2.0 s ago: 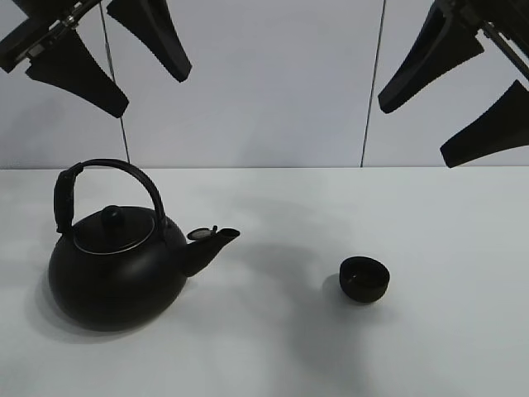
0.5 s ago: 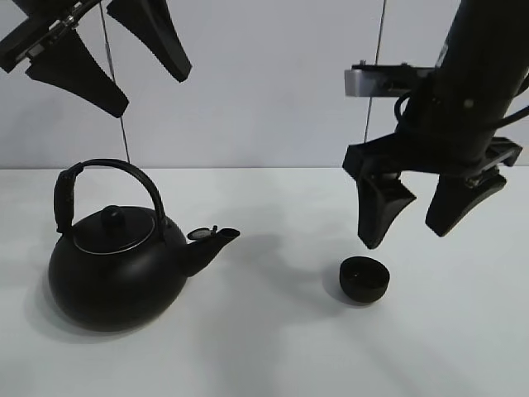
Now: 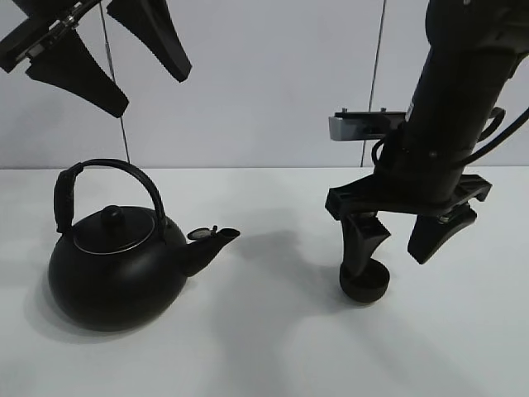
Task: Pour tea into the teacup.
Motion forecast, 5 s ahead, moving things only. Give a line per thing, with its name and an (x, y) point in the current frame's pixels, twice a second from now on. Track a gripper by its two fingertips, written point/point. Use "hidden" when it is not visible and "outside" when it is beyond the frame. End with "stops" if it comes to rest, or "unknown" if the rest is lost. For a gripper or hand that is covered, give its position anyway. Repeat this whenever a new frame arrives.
small black teacup: (365, 279) (365, 279) (365, 279) (365, 279) (366, 279) (369, 280) (366, 251) (299, 252) (278, 264) (277, 271) (276, 275)
right gripper: (354, 273)/(418, 260) (349, 273)/(414, 262) (343, 274)/(410, 264) (338, 275)/(406, 266) (341, 282)/(398, 276) (344, 287)/(395, 281) (340, 259)/(393, 254) (272, 260)/(324, 254) (254, 273)/(304, 266) (253, 280)/(303, 274) (260, 271)/(311, 266)

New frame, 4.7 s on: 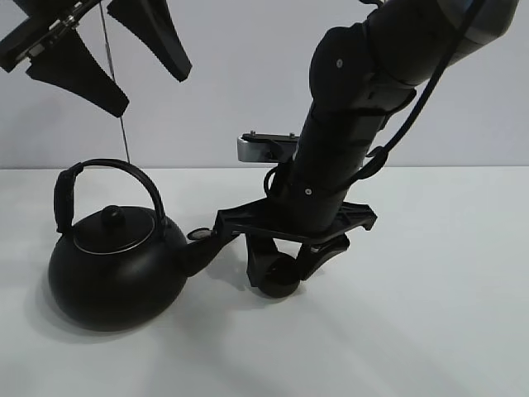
left gripper: (123, 111)/(185, 76) (123, 111)/(185, 76) (123, 111)/(185, 76) (123, 111)/(185, 76) (123, 111)/(185, 76) (123, 111)/(185, 76) (124, 109)/(186, 74) (128, 88)/(188, 56) (91, 45)/(151, 22) (37, 66)/(86, 46) (7, 153)/(33, 124)
right gripper: (254, 284)/(303, 277) (264, 261)/(318, 257) (275, 238)/(334, 236) (330, 194)/(394, 199) (386, 154)/(455, 161) (403, 142)/(475, 148) (402, 140)/(473, 147) (397, 134)/(467, 142) (394, 131)/(463, 138) (393, 129)/(461, 136) (392, 126)/(460, 134)

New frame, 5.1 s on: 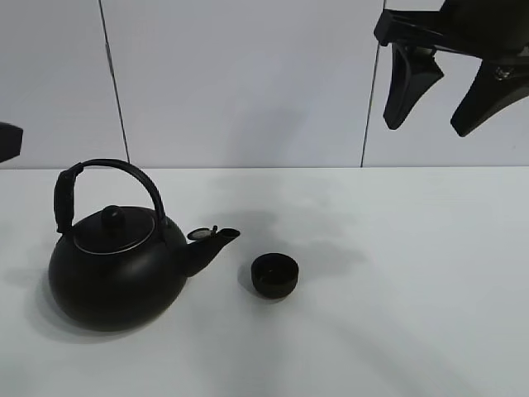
black teapot: (126, 257) (126, 257) (126, 257) (126, 257) (125, 257) (125, 258) (124, 258) (136, 241) (154, 217) (176, 197) (162, 197)
left gripper: (0, 174)/(20, 142) (14, 225)/(43, 185) (46, 241)/(68, 209) (81, 240)/(94, 216) (98, 216)/(109, 181) (92, 225)/(100, 186) (86, 234)/(91, 192) (99, 216)/(100, 176) (121, 184)/(117, 150) (148, 157)/(138, 128) (140, 154)/(120, 134)

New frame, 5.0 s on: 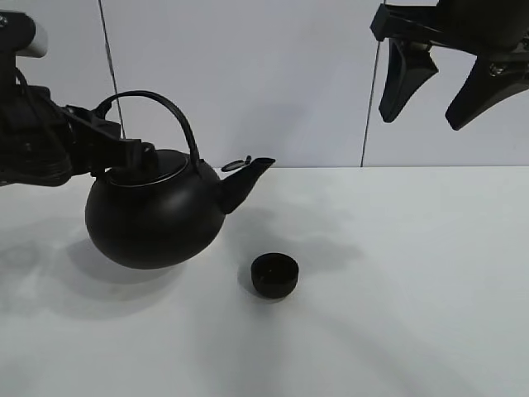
black teapot: (161, 197) (171, 203) (170, 213) (168, 223) (165, 230) (164, 230) (163, 229) (164, 228) (161, 229) (160, 230) (168, 223)
left gripper: (139, 154)/(120, 133) (151, 157)/(127, 139) (156, 176)/(134, 146) (161, 195)/(141, 153) (159, 211)/(145, 159) (161, 211)/(147, 158) (164, 211)/(150, 158) (165, 210)/(151, 156) (165, 213)/(151, 158) (164, 214)/(151, 158) (168, 202)/(151, 153)

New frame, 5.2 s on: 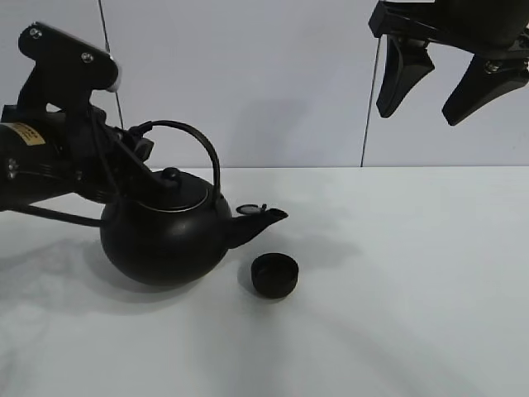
black teapot: (173, 218) (151, 233) (129, 249) (130, 254) (131, 258) stops
left gripper: (170, 193)/(150, 150) (142, 205)/(121, 167) (114, 217)/(91, 184) (113, 223)/(89, 191) (117, 226)/(97, 192) (102, 241)/(101, 204) (57, 197)/(90, 160) (77, 83)/(131, 79) (120, 76)/(174, 55) (132, 96)/(190, 69) (139, 105)/(198, 74)

